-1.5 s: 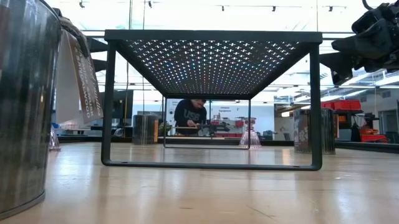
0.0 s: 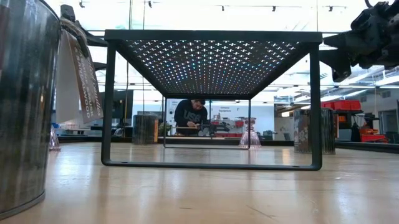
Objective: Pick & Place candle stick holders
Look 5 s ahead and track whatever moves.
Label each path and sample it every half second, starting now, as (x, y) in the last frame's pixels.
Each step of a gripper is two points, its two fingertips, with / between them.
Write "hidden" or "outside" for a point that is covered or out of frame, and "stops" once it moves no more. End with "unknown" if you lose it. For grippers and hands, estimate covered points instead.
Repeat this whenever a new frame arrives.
pink glass candlestick holder: (250, 134) (250, 134) (250, 134) (250, 134) (250, 134) (250, 134) (250, 134) (250, 134) (250, 134) (246, 111) (243, 87)
robot's right gripper: (322, 41)/(311, 53) (318, 25)/(310, 43) (296, 33)/(300, 45) (253, 72)/(263, 77) (241, 94)/(255, 99) (241, 105)/(258, 110) (238, 114)/(255, 120) (236, 120)/(254, 125) (240, 121)/(252, 124) (243, 121)/(252, 122) (236, 78)/(244, 80)

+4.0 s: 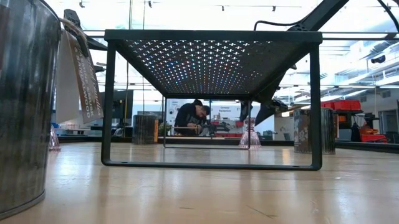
pink glass candlestick holder: (250, 134) (246, 111) (243, 87) (239, 63) (234, 57) (231, 58) (228, 65) hidden hidden hidden hidden
robot's right gripper: (240, 121)/(252, 124) (243, 121)/(252, 122) (236, 78)/(244, 80) (228, 43)/(235, 48) (224, 30)/(233, 37) (225, 42)/(234, 47) (225, 47)/(235, 52) (221, 57)/(230, 62) (223, 59)/(233, 64) (223, 59)/(235, 66) (220, 55)/(234, 63)

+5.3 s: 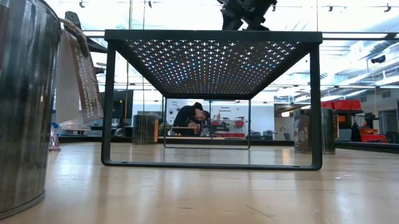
robot's right gripper: (219, 46)/(233, 54) (237, 31)/(250, 40) outside/(306, 16) outside (360, 37)/(365, 42) (323, 72)/(332, 77) (297, 70)/(307, 77) (293, 71)/(306, 78) (304, 78)/(323, 81) (301, 95)/(318, 95) (304, 109)/(317, 106)

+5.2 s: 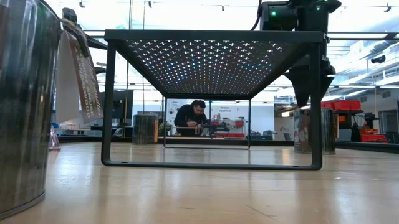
robot's right gripper: (301, 108)/(314, 107) (311, 119)/(324, 115) (311, 117)/(324, 114) (303, 108)/(316, 108) (299, 110)/(313, 110) (296, 110)/(310, 110) (294, 109)/(307, 111) (295, 109)/(306, 111) (297, 108)/(305, 112) (304, 110)/(307, 111) (305, 111)/(308, 110)

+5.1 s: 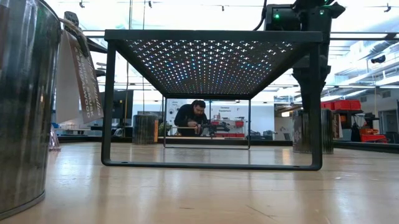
cylindrical metal candle holder with tag: (313, 131) (313, 131) (309, 131) (305, 131) (301, 131) (302, 131) (305, 115) (295, 70) (274, 12) (218, 13) (194, 23)
robot's right gripper: (306, 111)/(308, 110) (308, 112)/(312, 111) (322, 125)/(324, 123) (311, 124)/(314, 122) (295, 121)/(301, 121) (296, 122)/(302, 121) (302, 107)/(306, 107) (298, 51)/(301, 59) outside/(276, 14) outside/(223, 15) (195, 12)/(207, 32)

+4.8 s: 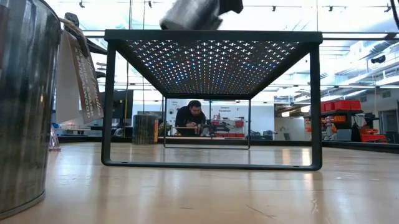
cylindrical metal candle holder with tag: (193, 15) (195, 35) (195, 47) (195, 53) (196, 60) (196, 67) stops
robot's right gripper: outside/(204, 21) (194, 19)/(206, 36) (191, 30)/(204, 45) (192, 36)/(204, 50) (193, 42)/(205, 55) (192, 46)/(205, 59) (187, 43)/(200, 57) (186, 43)/(200, 57) (187, 43)/(202, 57) (187, 45)/(203, 58) (187, 43)/(203, 54)

